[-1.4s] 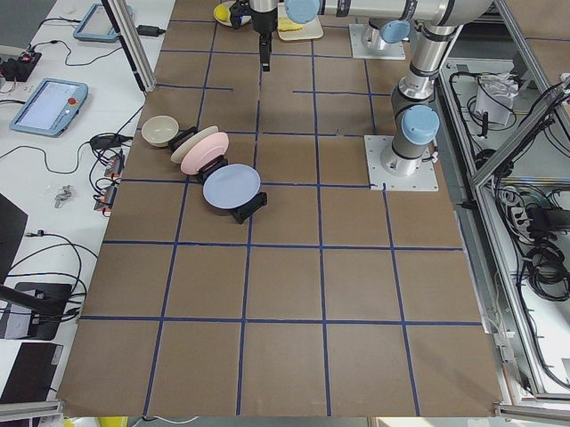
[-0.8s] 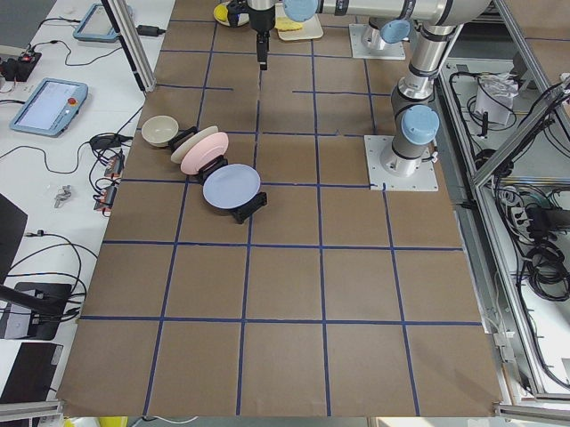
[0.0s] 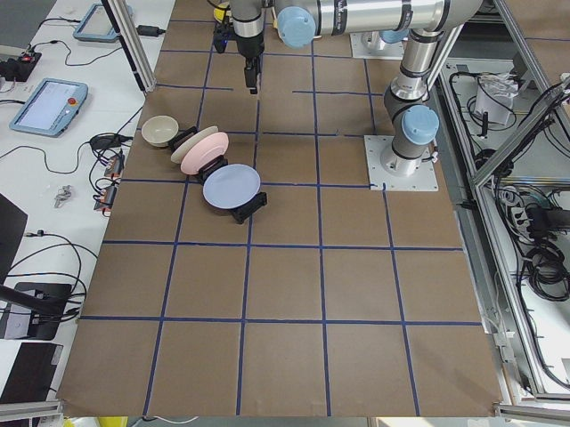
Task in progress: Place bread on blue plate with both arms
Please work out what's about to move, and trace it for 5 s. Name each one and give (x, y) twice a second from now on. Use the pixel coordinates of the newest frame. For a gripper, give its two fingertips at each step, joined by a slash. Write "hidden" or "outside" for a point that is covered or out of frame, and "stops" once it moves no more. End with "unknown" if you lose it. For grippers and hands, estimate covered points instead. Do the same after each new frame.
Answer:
blue plate: (232, 186) (232, 186) (232, 186) (232, 186) (232, 186) (232, 183) (234, 178) (242, 159) (264, 113) (267, 95) (262, 90)
yellow bread: hidden hidden (289, 24) (289, 25) (284, 13) hidden hidden hidden (286, 3) (283, 6) (278, 12)
left gripper: (254, 94)/(252, 89) (235, 148)/(232, 142) (216, 201)/(212, 195) (214, 220)/(208, 215) (215, 221)/(210, 218) (216, 217)/(212, 215) (218, 213)/(214, 210) (228, 190)/(224, 187) (256, 130)/(250, 128) (260, 105)/(255, 103) (253, 97)/(250, 94)
right gripper: outside outside (290, 22)/(288, 16) (291, 27)/(289, 20) (285, 17)/(284, 11) outside outside outside (285, 5)/(284, 0) (282, 9)/(281, 3) (277, 14)/(276, 8)

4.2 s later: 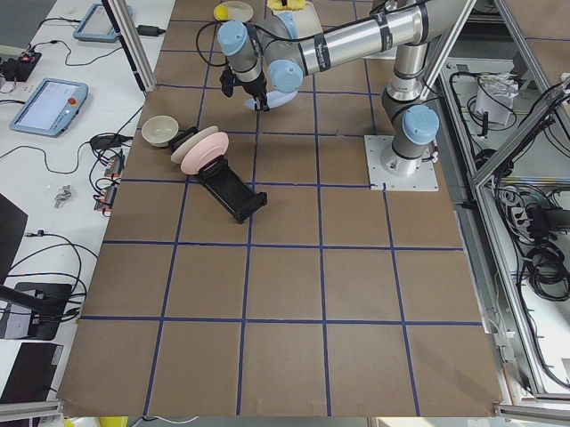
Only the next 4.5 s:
blue plate: (271, 98) (266, 93) (261, 88) (258, 85) stops
yellow bread: (286, 3) (281, 8) (276, 13) (267, 29) (254, 55) (248, 74) (251, 81) stops
left gripper: (265, 110)/(259, 109) (258, 102)/(253, 100) (250, 95)/(248, 91) (249, 93)/(247, 88) (253, 98)/(251, 92) (264, 97)/(263, 92) (268, 88)/(267, 84) (269, 83)/(268, 79) (270, 80)/(268, 76) (271, 77)/(269, 73)
right gripper: (285, 5)/(284, 0) (280, 11)/(279, 5) (275, 16)/(274, 10) (266, 32)/(265, 26) (253, 58)/(252, 52) (248, 76)/(247, 69) (249, 74)/(248, 68) outside outside outside

